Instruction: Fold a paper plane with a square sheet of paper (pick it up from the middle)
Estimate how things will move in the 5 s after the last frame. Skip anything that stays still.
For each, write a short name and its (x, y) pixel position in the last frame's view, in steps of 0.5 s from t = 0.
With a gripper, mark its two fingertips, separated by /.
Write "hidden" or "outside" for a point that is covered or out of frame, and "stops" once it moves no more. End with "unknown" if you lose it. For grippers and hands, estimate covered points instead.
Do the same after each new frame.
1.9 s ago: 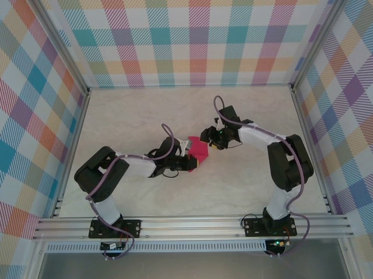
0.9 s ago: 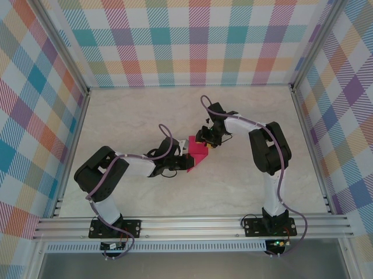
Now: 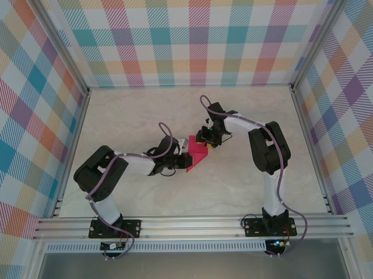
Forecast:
robot's right gripper: (198, 143)/(205, 146) (198, 143)/(205, 146) (198, 143)/(205, 146) (197, 143)/(205, 146) (197, 142)/(204, 145) (196, 155)/(199, 157) (197, 157)/(200, 158) (200, 157)/(202, 158) (201, 155)/(203, 156) (205, 148)/(208, 149) (199, 155)/(202, 156)

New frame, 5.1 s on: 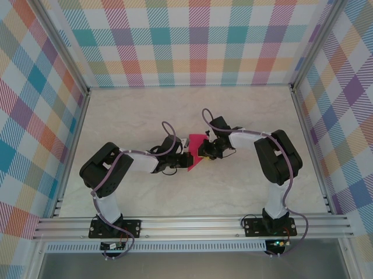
robot's left gripper: (192, 161)/(193, 161) (185, 157)/(190, 157) (191, 161)/(193, 161) (189, 164)/(190, 164) (188, 163)/(190, 163) (196, 162)/(198, 162) (193, 165)/(194, 165) (191, 167)/(192, 167) (191, 167)/(191, 167) (188, 171)/(188, 171) (192, 164)/(193, 164)

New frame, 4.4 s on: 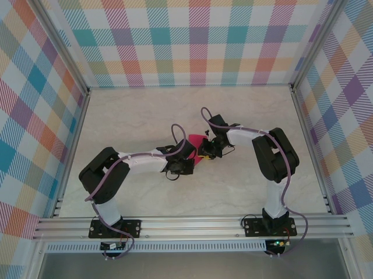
robot's left gripper: (189, 170)/(189, 170) (191, 166)/(191, 166) (190, 167)/(190, 167) (190, 168)/(190, 168) (190, 168)/(190, 168) (190, 168)/(190, 168) (190, 168)/(190, 168) (186, 170)/(187, 170) (180, 160)/(186, 159) stops
robot's right gripper: (199, 156)/(202, 157) (199, 156)/(202, 157) (199, 156)/(202, 157) (198, 157)/(198, 157) (193, 163)/(193, 163) (194, 161)/(194, 161) (202, 152)/(202, 152) (210, 144)/(213, 145) (203, 148)/(212, 154) (194, 153)/(201, 156) (194, 154)/(195, 155)

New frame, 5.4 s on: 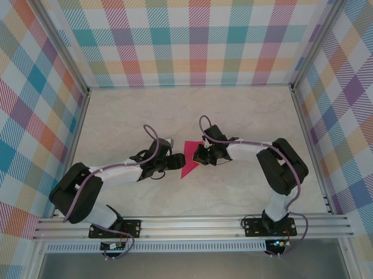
robot's left gripper: (173, 160)/(183, 159) (177, 162)/(190, 167) (184, 163)/(194, 171) (189, 165)/(196, 172) (191, 165)/(194, 168) (191, 167)/(192, 168) (190, 167)/(190, 167) (187, 166)/(187, 166) (186, 166)/(186, 166) (187, 165)/(187, 165) (181, 164)/(188, 163)
robot's right gripper: (194, 160)/(195, 160) (202, 161)/(202, 162) (199, 157)/(200, 158) (197, 156)/(198, 158) (195, 153)/(201, 158) (201, 145)/(210, 151) (199, 154)/(206, 157) (196, 153)/(201, 155) stops

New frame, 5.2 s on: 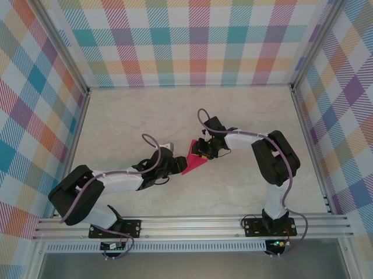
robot's left gripper: (177, 163)/(185, 161) (183, 164)/(190, 162) (190, 162)/(194, 161) (192, 162)/(194, 162) (193, 163)/(193, 163) (194, 162)/(194, 162) (194, 161)/(195, 161) (190, 162)/(194, 161) (187, 161)/(191, 160) (185, 161)/(190, 160) (187, 158)/(193, 159)

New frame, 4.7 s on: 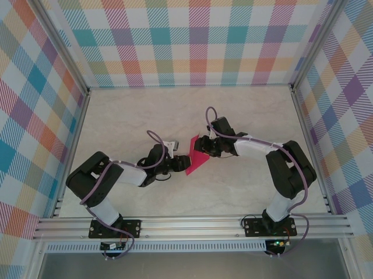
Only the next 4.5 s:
robot's left gripper: (185, 161)/(191, 160) (189, 157)/(195, 158) (190, 159)/(194, 160) (192, 161)/(194, 161) (194, 162)/(195, 162) (194, 162)/(197, 162) (193, 162)/(197, 161) (190, 164)/(194, 163) stops

